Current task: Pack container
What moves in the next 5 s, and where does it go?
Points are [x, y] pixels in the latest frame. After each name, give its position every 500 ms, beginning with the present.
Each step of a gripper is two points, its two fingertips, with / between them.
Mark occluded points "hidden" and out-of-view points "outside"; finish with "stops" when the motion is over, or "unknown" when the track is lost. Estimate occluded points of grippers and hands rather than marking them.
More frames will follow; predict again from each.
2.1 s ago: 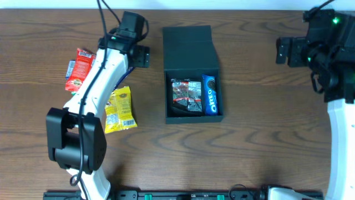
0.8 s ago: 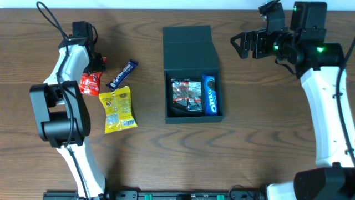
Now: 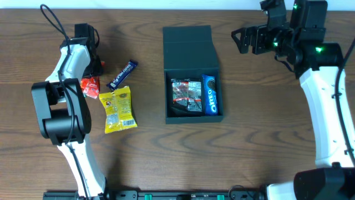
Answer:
dark blue Dairy Milk bar: [122, 75] [122, 75] [122, 75] [122, 75] [122, 75] [122, 75] [121, 74] [122, 70] [136, 52] hidden hidden
robot's left gripper: [79, 74]/[92, 72] [74, 52]/[101, 48] [115, 63]/[135, 70] [114, 68]/[133, 75] [113, 67]/[130, 73] [115, 70]/[129, 75] [118, 71]/[125, 73] [119, 72]/[124, 72] [134, 47]/[141, 48] [172, 58]/[182, 60] [141, 48]/[160, 45]
robot's right gripper: [233, 34]/[260, 28] [233, 34]/[260, 29] [233, 37]/[260, 31] [233, 38]/[259, 33] [233, 36]/[260, 31] [233, 36]/[260, 30] [233, 35]/[260, 30] [233, 35]/[260, 30] [236, 35]/[263, 30] [263, 32]/[291, 33] [264, 37]/[292, 39]

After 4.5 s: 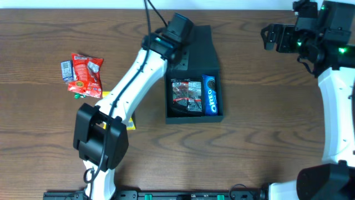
dark blue Dairy Milk bar: hidden hidden [149, 61] [149, 61] [149, 61] [149, 61] [158, 58] [169, 54] [201, 79] [202, 91] [203, 93]
robot's left gripper: [172, 58]/[182, 60] [141, 48]/[160, 45] [139, 57]/[156, 56] [143, 62]/[157, 63] [145, 63]/[154, 64] [147, 65]/[152, 65] [146, 59]/[152, 60] [168, 55]/[175, 56] [198, 82]/[204, 82] [200, 96]/[206, 96] [202, 97]/[208, 97]
robot's right gripper: [263, 32]/[291, 33] [264, 37]/[292, 39] [263, 40]/[291, 42] [263, 40]/[291, 43] [263, 40]/[291, 42] [263, 39]/[292, 42] [264, 38]/[292, 41] [276, 35]/[304, 39] [293, 36]/[320, 44] [289, 44]/[316, 54] [289, 45]/[315, 55]

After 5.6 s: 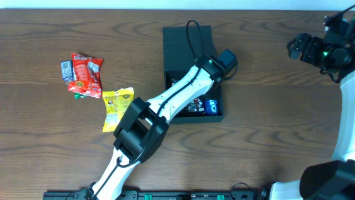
red snack bag: [85, 76] [85, 76] [85, 76] [85, 76] [86, 76] [90, 73] [93, 70] [114, 61] [169, 73] [190, 90] [186, 99]
robot's left gripper: [196, 94]/[213, 94] [135, 44]/[160, 39] [73, 48]/[101, 41] [77, 66]/[101, 60] [73, 70]/[95, 61] [83, 70]/[96, 64] [89, 67]/[92, 66] [100, 51]/[103, 50] [171, 64]/[173, 64] [193, 82]/[194, 82] [178, 95]/[202, 89]
robot's right gripper: [289, 45]/[316, 55] [292, 36]/[320, 44] [297, 24]/[326, 31] [287, 33]/[315, 40] [283, 33]/[309, 40] [283, 32]/[308, 41] [282, 32]/[307, 40] [283, 30]/[309, 38] [291, 30]/[319, 39] [305, 31]/[333, 42] [300, 40]/[326, 52]

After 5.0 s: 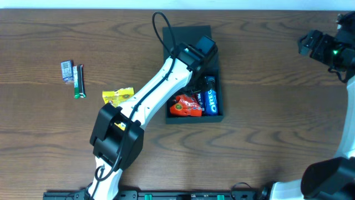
robot's left gripper: [178, 95]/[202, 89] [153, 61]/[179, 52] [93, 44]/[120, 27] [77, 43]/[104, 27] [77, 44]/[105, 30] [79, 50]/[107, 36] [79, 47]/[107, 33] [79, 47]/[107, 33] [79, 48]/[107, 33] [89, 53]/[113, 42] [133, 67]/[134, 67]
robot's right gripper: [300, 40]/[326, 52] [294, 46]/[294, 46] [206, 66]/[206, 66] [181, 99]/[181, 99] [182, 105]/[182, 105] [182, 109]/[182, 109] [182, 96]/[182, 96] [184, 99]/[184, 99] [181, 96]/[181, 96] [183, 97]/[183, 97] [200, 82]/[200, 82]

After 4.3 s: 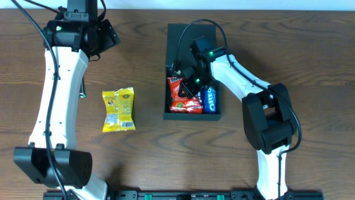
robot's left gripper: [82, 50]/[109, 36] [118, 61]/[119, 61] [154, 75]/[155, 75] [165, 79]/[166, 79] [166, 80]/[167, 80] [166, 80]/[167, 80] [166, 80]/[167, 80] [166, 84]/[166, 83] [166, 85]/[167, 85] [155, 71]/[155, 71] [121, 73]/[122, 73]
robot's right gripper: [180, 96]/[180, 96] [192, 83]/[192, 83] [202, 93]/[202, 93] [195, 102]/[195, 102] [194, 105]/[194, 105] [215, 73]/[215, 73] [226, 78]/[226, 78] [221, 73]/[221, 73] [221, 71]/[221, 71] [228, 65]/[228, 65] [248, 51]/[256, 50]

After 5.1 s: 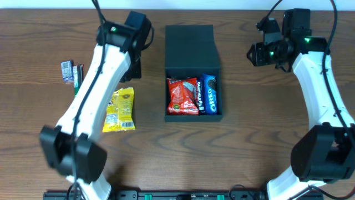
yellow snack bag: [119, 110] [119, 110] [118, 110] [119, 111] [119, 109] [154, 81] [181, 87] [181, 92] [181, 95] stops
robot's left gripper: [118, 75]/[119, 75] [96, 99]/[119, 96] [109, 107]/[132, 105] [112, 112]/[133, 110] [118, 111]/[125, 110] [153, 79]/[160, 80] [183, 85]/[188, 86] [175, 90]/[194, 90] [187, 79]/[193, 79] [189, 85]/[189, 85] [188, 88]/[188, 88]
robot's right gripper: [248, 55]/[256, 54] [250, 65]/[262, 64] [247, 67]/[259, 66] stops

